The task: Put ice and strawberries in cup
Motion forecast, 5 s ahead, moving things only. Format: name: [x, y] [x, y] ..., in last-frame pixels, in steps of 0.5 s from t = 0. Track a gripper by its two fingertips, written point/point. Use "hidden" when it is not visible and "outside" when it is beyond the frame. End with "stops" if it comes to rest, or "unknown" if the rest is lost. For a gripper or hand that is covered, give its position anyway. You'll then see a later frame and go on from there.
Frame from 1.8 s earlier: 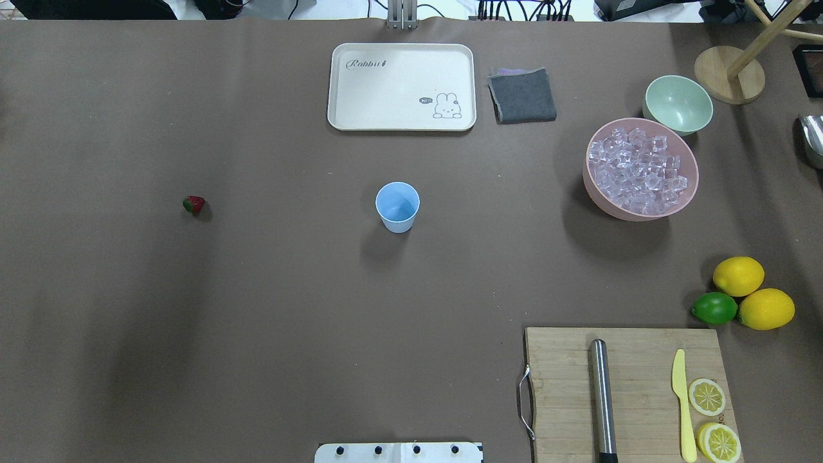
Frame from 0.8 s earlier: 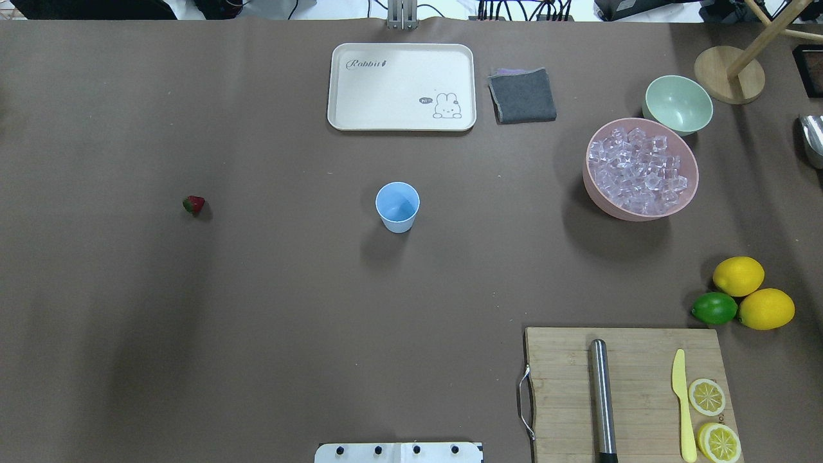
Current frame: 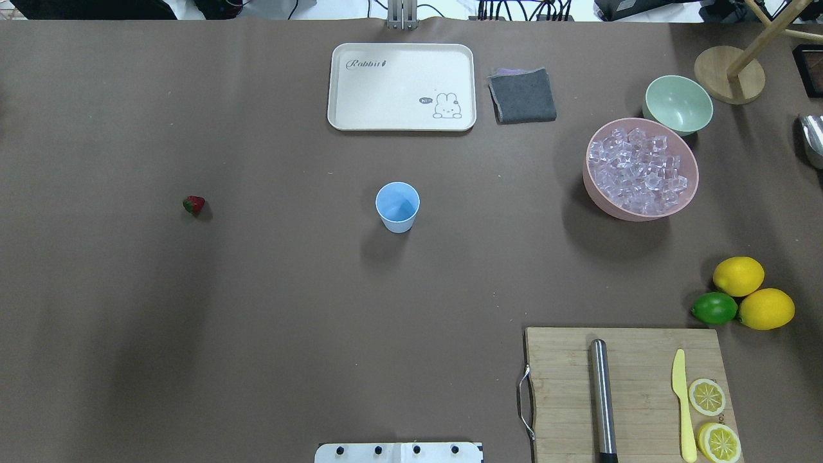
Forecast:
gripper: outside outside [673, 132]/[676, 139] [644, 148]/[649, 156] [629, 164]/[634, 172] [626, 174]/[631, 183] [625, 179]/[630, 187] [627, 180]/[633, 187] [629, 179]/[636, 188] [633, 177]/[639, 186] [637, 173]/[642, 182]

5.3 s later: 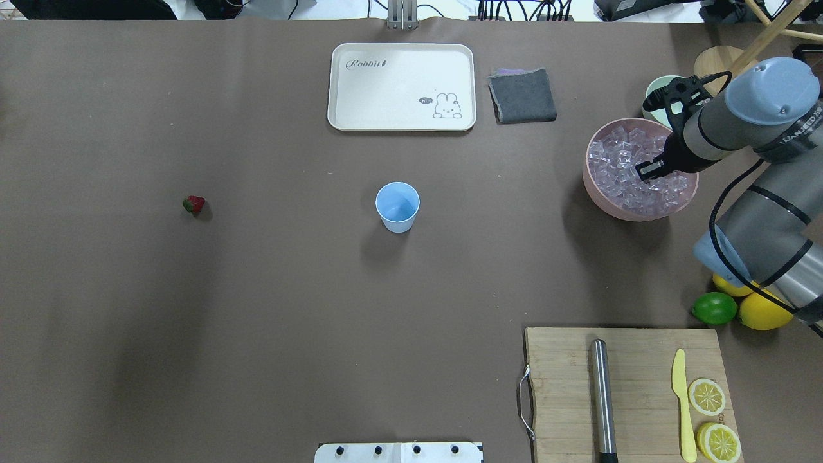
clear ice cube: [644, 179] [637, 145] [601, 120] [481, 129] [429, 167] [401, 196] [396, 206] [395, 208] stops
gripper: [637, 171]/[643, 181] [630, 139]/[636, 145] [593, 119]/[606, 115] [473, 127]/[489, 125] [421, 164]/[437, 164] [393, 193]/[409, 193] [388, 203]/[404, 203] [430, 162]/[442, 164] [485, 108]/[493, 112] [606, 96]/[611, 102] [671, 132]/[675, 139]

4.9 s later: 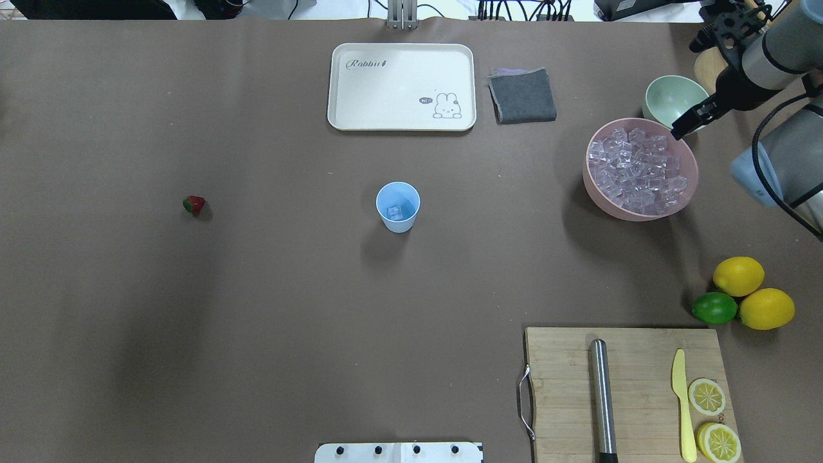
clear ice cube: [628, 184] [628, 184] [628, 184] [628, 184] [628, 184] [628, 184] [628, 184] [628, 184] [628, 184] [622, 176] [603, 150]
gripper: [673, 132]/[676, 139] [665, 131]/[669, 138] [634, 143]/[639, 151] [620, 171]/[626, 180] [616, 174]/[623, 184] [613, 178]/[620, 187] [613, 178]/[619, 187] [614, 178]/[621, 187] [618, 177]/[625, 186] [614, 169]/[621, 178] [594, 148]/[605, 152]

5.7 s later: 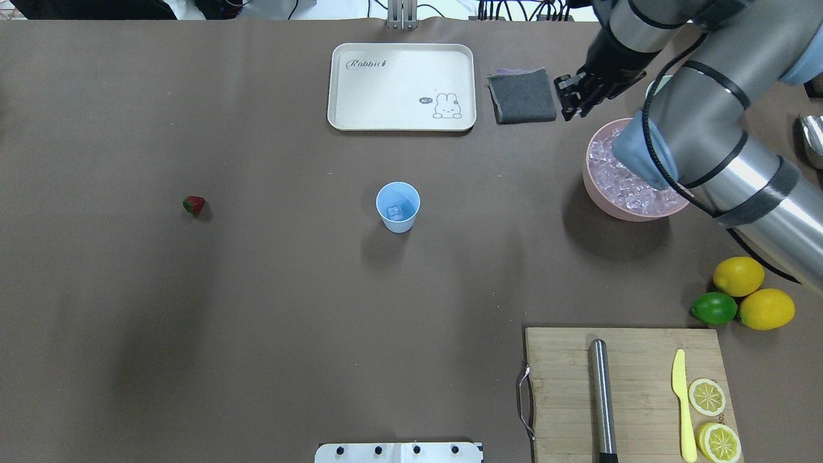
clear ice cube: [576, 114] [504, 149] [432, 184] [400, 202] [399, 206] stops
gripper: [567, 117]/[583, 114] [496, 150]/[511, 148] [424, 182]/[440, 182] [390, 195]/[411, 195] [387, 193]/[415, 192] [384, 191]/[419, 188] [456, 170]/[493, 163] [542, 146]/[581, 134] [600, 157]/[627, 147] [628, 182]/[643, 175] [627, 197]/[641, 188]

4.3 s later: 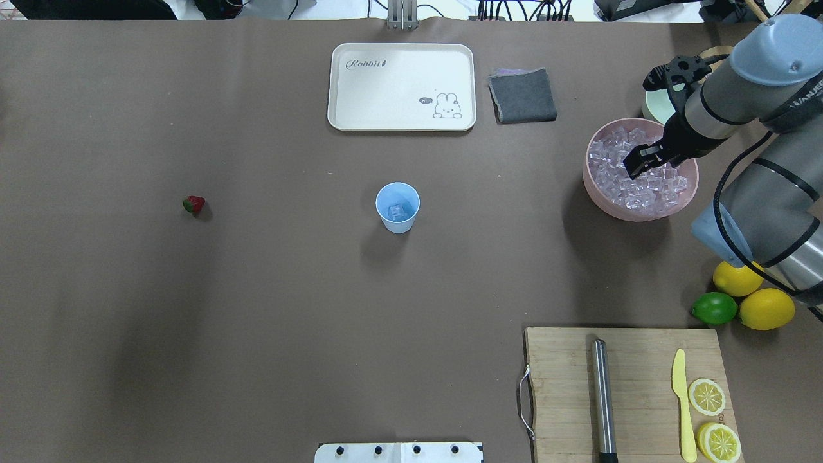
clear ice cube: [639, 198] [639, 198] [639, 198] [639, 198] [639, 198] [639, 198] [639, 198] [639, 198] [639, 198] [641, 196] [631, 168]
gripper: [631, 177]/[646, 170] [624, 193]/[639, 185] [631, 205]/[645, 194] [628, 204]/[643, 194] [624, 201]/[639, 192] [625, 202]/[640, 193] [626, 201]/[641, 193] [629, 201]/[643, 193] [630, 200]/[645, 191] [632, 198]/[646, 189] [619, 170]/[639, 161]

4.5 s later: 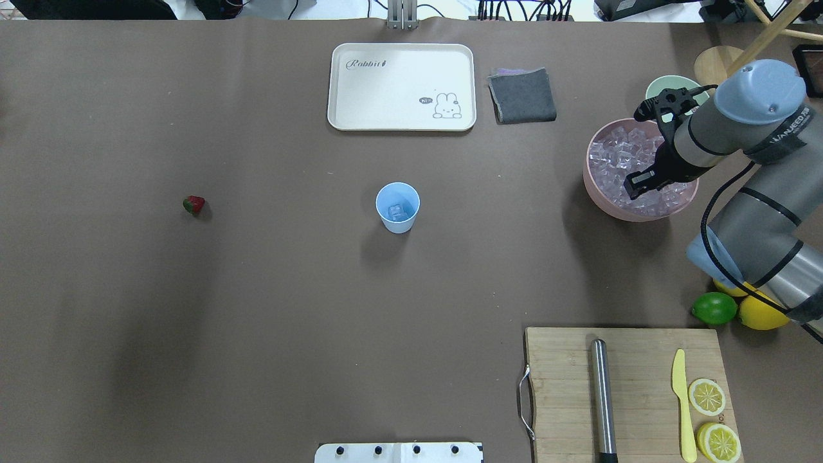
clear ice cube: [642, 197] [632, 169] [622, 141] [544, 148] [453, 161] [391, 174] [394, 186] [401, 204] stops
gripper: [633, 199]/[647, 190] [620, 171]/[640, 162] [607, 142]/[633, 134] [529, 147]/[558, 141] [438, 158]/[469, 156] [375, 170]/[407, 169] [379, 182]/[409, 181] [387, 200]/[417, 198] stops

